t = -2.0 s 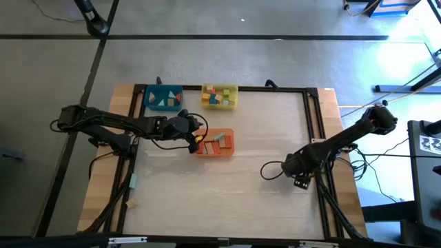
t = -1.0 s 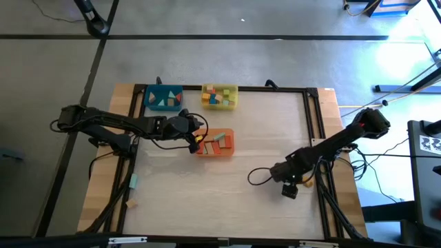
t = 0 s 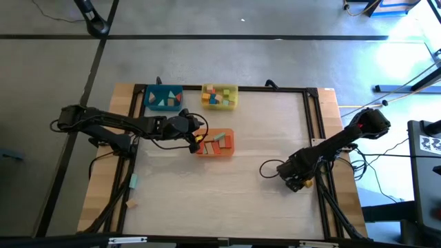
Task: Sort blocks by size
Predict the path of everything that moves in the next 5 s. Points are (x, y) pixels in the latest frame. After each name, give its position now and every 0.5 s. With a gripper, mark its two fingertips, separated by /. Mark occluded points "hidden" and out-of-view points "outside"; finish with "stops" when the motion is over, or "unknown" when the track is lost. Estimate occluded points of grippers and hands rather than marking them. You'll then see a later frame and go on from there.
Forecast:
orange wooden block: (308, 183) (307, 185) hidden hidden (236, 132) (228, 131) (224, 131) (219, 133) stops
robot's left gripper: (204, 124)/(207, 134) (204, 124)/(207, 134) (205, 124)/(208, 134) (207, 122)/(209, 133) (209, 117)/(212, 127) (217, 125)/(218, 135) (218, 127)/(218, 138) stops
robot's right gripper: (301, 187)/(310, 179) (303, 187)/(306, 183) (287, 189)/(289, 184) (260, 166)/(261, 160) (233, 137)/(233, 131) (225, 135)/(225, 129) (223, 134)/(223, 128) (218, 138)/(217, 131) stops

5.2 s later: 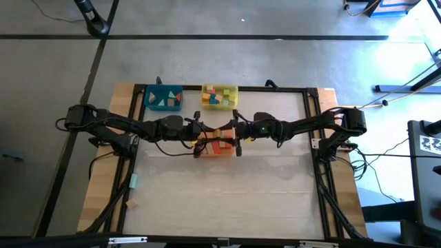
orange wooden block: (217, 134) (211, 123) (192, 103) (178, 91) hidden hidden hidden (172, 96) stops
robot's left gripper: (218, 131)/(218, 136) (215, 127)/(216, 132) (189, 98)/(193, 102) (172, 92)/(177, 95) (169, 96)/(174, 99) (166, 97)/(174, 102) (175, 102)/(182, 108) (183, 124)/(187, 133) (177, 151)/(179, 161) (141, 174)/(149, 180) (134, 182)/(143, 186)
robot's right gripper: (216, 141)/(215, 133) (226, 138)/(227, 124) (241, 134)/(243, 121) (238, 137)/(241, 125) (237, 137)/(241, 125) (237, 137)/(241, 125) (238, 138)/(241, 125) (238, 138)/(241, 126) (239, 140)/(242, 128) stops

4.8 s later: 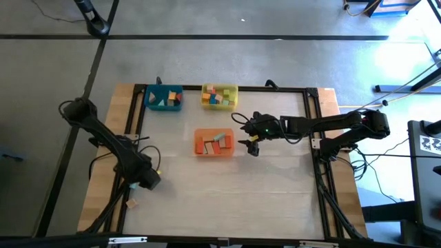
light teal rectangular block: (135, 183) (143, 189) hidden hidden hidden (201, 141) hidden hidden (208, 138) stops
robot's left gripper: (131, 179)/(140, 183) (140, 184)/(147, 188) (141, 184)/(144, 187) (147, 183)/(151, 186) (176, 161)/(178, 165) (201, 140)/(202, 145) (209, 135)/(211, 139) (209, 130)/(212, 138) (198, 141)/(199, 150) (187, 159)/(187, 169) (182, 163)/(182, 176)
robot's right gripper: (238, 141)/(241, 129) (238, 142)/(241, 130) (238, 142)/(241, 130) (247, 141)/(249, 129) stops

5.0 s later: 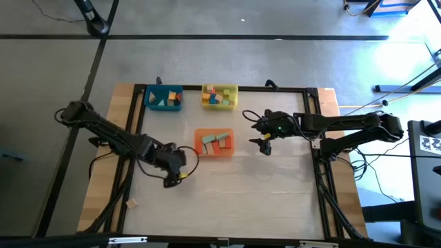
robot's left gripper: (182, 163)/(182, 176) (152, 172)/(156, 184) (128, 187)/(134, 194) (131, 196)/(136, 203) (128, 196)/(135, 205) (127, 199)/(134, 208) (129, 200)/(134, 208) (129, 201)/(132, 207) (131, 202)/(133, 207) (141, 203)/(143, 208) (157, 190)/(158, 195)

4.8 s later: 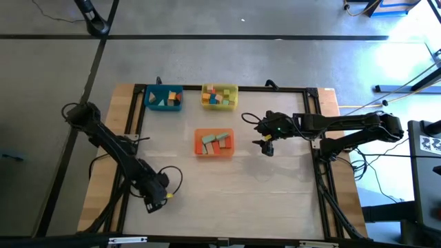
plain wooden cube: hidden hidden hidden hidden (193, 99) hidden hidden hidden (218, 93) stops
robot's left gripper: (151, 197)/(153, 202) (166, 177)/(167, 182) (177, 133)/(180, 137) (166, 102)/(171, 106) (191, 98)/(194, 102) (211, 86)/(214, 90) (220, 86)/(223, 91) (212, 90)/(216, 97) (199, 110)/(200, 114) (188, 124)/(188, 124) (182, 128)/(182, 128)
robot's right gripper: (253, 142)/(255, 130) (252, 142)/(254, 130) (252, 141)/(254, 129) (253, 135)/(256, 123) (248, 122)/(252, 111) (244, 114)/(248, 103) (244, 113)/(249, 102) (245, 114)/(250, 103) (249, 116)/(250, 113) (254, 120)/(254, 120) (264, 121)/(264, 121)

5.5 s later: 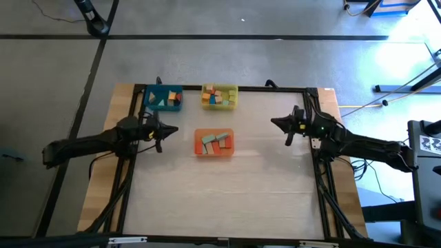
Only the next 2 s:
robot's right gripper: (271, 120)/(271, 120) (277, 124)/(277, 124) stops

